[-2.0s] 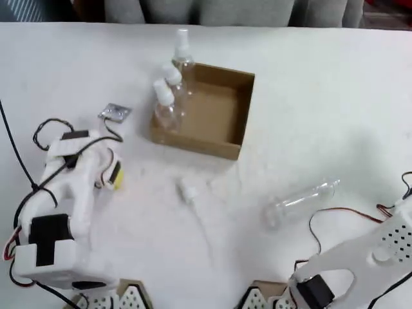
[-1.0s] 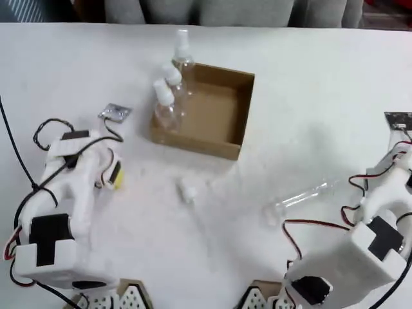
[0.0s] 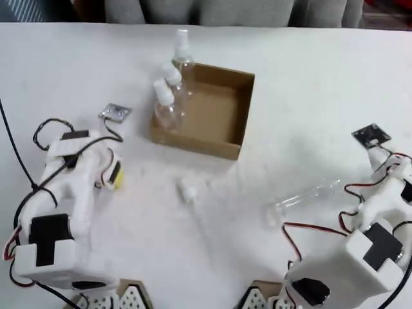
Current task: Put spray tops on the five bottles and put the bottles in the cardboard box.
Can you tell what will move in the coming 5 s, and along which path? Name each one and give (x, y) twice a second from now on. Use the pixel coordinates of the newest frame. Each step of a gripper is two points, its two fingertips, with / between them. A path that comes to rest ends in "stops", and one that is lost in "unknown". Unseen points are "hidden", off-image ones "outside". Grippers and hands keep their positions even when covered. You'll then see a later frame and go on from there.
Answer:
clear plastic bottle: hidden hidden hidden hidden hidden hidden (257, 101) (231, 119) (216, 138) (201, 156) (192, 168)
left gripper: (108, 184)/(118, 188) (108, 184)/(118, 188) (108, 184)/(118, 188) (108, 184)/(118, 188) (108, 184)/(118, 188) (108, 184)/(118, 188) (108, 184)/(118, 188) (115, 165)/(128, 170) (131, 119)/(151, 125) (147, 72)/(174, 80) (160, 43)/(191, 53)
right gripper: (367, 198)/(388, 207) (368, 197)/(388, 206) (379, 188)/(399, 198) (378, 174)/(399, 184) (330, 141)/(355, 147) (283, 109)/(311, 110) (240, 97)/(272, 96) (212, 115)/(245, 114) (196, 134)/(228, 128) (180, 152)/(211, 142) (171, 165)/(201, 152)

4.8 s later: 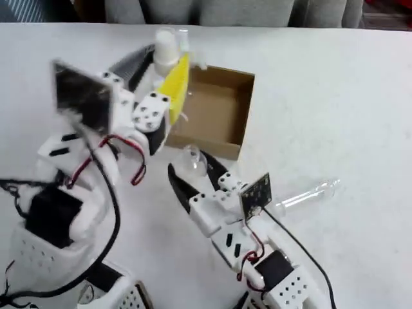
clear plastic bottle: (192, 167) (192, 169) (191, 171) (191, 171) (191, 171) (191, 171) (191, 172) (192, 172) (192, 173) (192, 173) (202, 166)
white spray top: (167, 62) (184, 69) (196, 82) (189, 88) (193, 112) (196, 136) (195, 149) (192, 152) (192, 151) (192, 148) (202, 141)
left gripper: (156, 44)/(187, 53) (175, 52)/(205, 64) (189, 64)/(218, 78) (182, 72)/(211, 85) (186, 98)/(212, 111) (190, 124)/(213, 137) (188, 138)/(210, 150) (182, 145)/(206, 156) (177, 151)/(205, 166) (176, 162)/(208, 187) (175, 176)/(190, 190)
right gripper: (170, 164)/(200, 151) (170, 168)/(201, 154) (168, 171)/(199, 156) (168, 169)/(198, 156) (168, 170)/(199, 156) (168, 170)/(200, 157) (168, 170)/(201, 157) (168, 170)/(201, 157) (168, 169)/(201, 156) (170, 170)/(201, 155) (180, 161)/(212, 149)

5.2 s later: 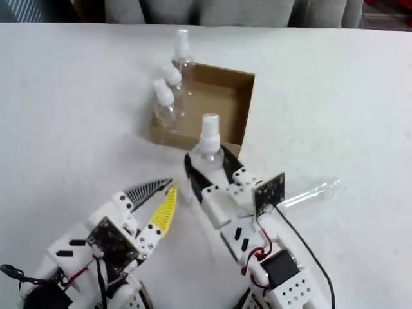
clear plastic bottle: (208, 161) (243, 143) (245, 127) (235, 111) (220, 114) (206, 131) (212, 141) (204, 151) (213, 139) (226, 121) (240, 103)
white spray top: (210, 136) (248, 120) (247, 101) (240, 80) (224, 80) (207, 95) (213, 106) (207, 117) (217, 114) (232, 106) (247, 99)
left gripper: (173, 179)/(176, 185) (153, 169)/(156, 173) (145, 164)/(150, 168) (161, 167)/(166, 170) (183, 176)/(188, 179) (197, 184)/(204, 189) (202, 183)/(208, 189) (203, 186)/(211, 195) (182, 183)/(190, 190) (155, 177)/(162, 181) (129, 171)/(135, 173)
right gripper: (187, 154)/(220, 145) (223, 129)/(258, 126) (223, 114)/(257, 111) (213, 95)/(251, 94) (199, 100)/(238, 97) (184, 121)/(223, 114) (189, 132)/(226, 124) (180, 139)/(219, 131) (191, 127)/(228, 119) (207, 110)/(241, 104) (223, 93)/(255, 88)

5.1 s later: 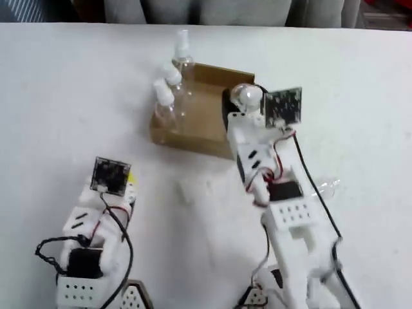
clear plastic bottle: (243, 100) (242, 79) (240, 79) (239, 82) (239, 79) (238, 79) (236, 79) (234, 79) (236, 80) (245, 86) (244, 86)
white spray top: (250, 97) (245, 71) (243, 70) (243, 71) (242, 66) (241, 64) (239, 62) (237, 61) (241, 60) (251, 59) (250, 59)
right gripper: (226, 89)/(257, 85) (230, 69)/(257, 68) (228, 68)/(255, 68) (227, 74)/(254, 73) (226, 70)/(252, 70) (225, 69)/(252, 68) (224, 68)/(250, 67) (223, 67)/(248, 66) (223, 71)/(250, 70) (225, 89)/(254, 85) (225, 89)/(254, 85)

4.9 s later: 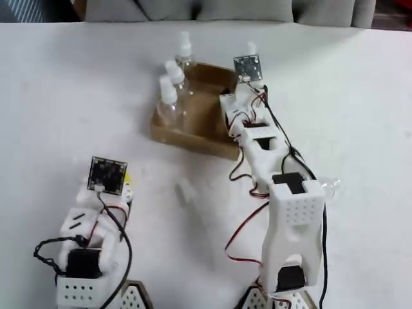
right gripper: (225, 89)/(254, 85) (225, 89)/(254, 85) (226, 79)/(255, 77) (227, 78)/(256, 76) (231, 64)/(262, 64) (237, 63)/(268, 63) (278, 121)/(309, 121) (301, 172)/(326, 183) (304, 189)/(326, 207) (302, 184)/(320, 207) (303, 185)/(318, 209)

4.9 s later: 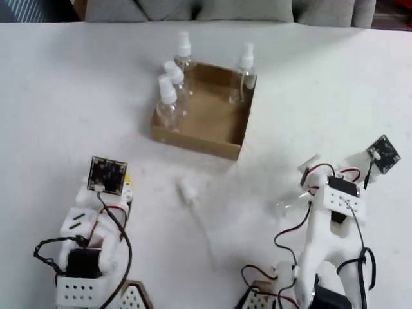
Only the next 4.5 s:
clear plastic bottle: (301, 201) (301, 201) (308, 194) (321, 187) (290, 199) (290, 200) (289, 199) (284, 192) (279, 185) (249, 196)
white spray top: (192, 203) (192, 203) (192, 203) (192, 203) (192, 203) (192, 203) (192, 203) hidden hidden (134, 116)
left gripper: (120, 170)/(127, 172) (120, 170)/(127, 172) (119, 168)/(125, 170) (116, 160)/(123, 160) (138, 158)/(146, 158) (162, 172)/(178, 173) (179, 183)/(200, 183) (167, 175)/(185, 176) (156, 168)/(170, 169) (133, 116)/(151, 117)
right gripper: (303, 185)/(318, 209) (304, 186)/(317, 208) (311, 181)/(323, 199) (313, 173)/(334, 184) (282, 185)/(305, 189) (282, 186)/(305, 190) (280, 185)/(303, 189) (274, 178)/(298, 181) (267, 171)/(292, 172) (232, 180)/(258, 175)

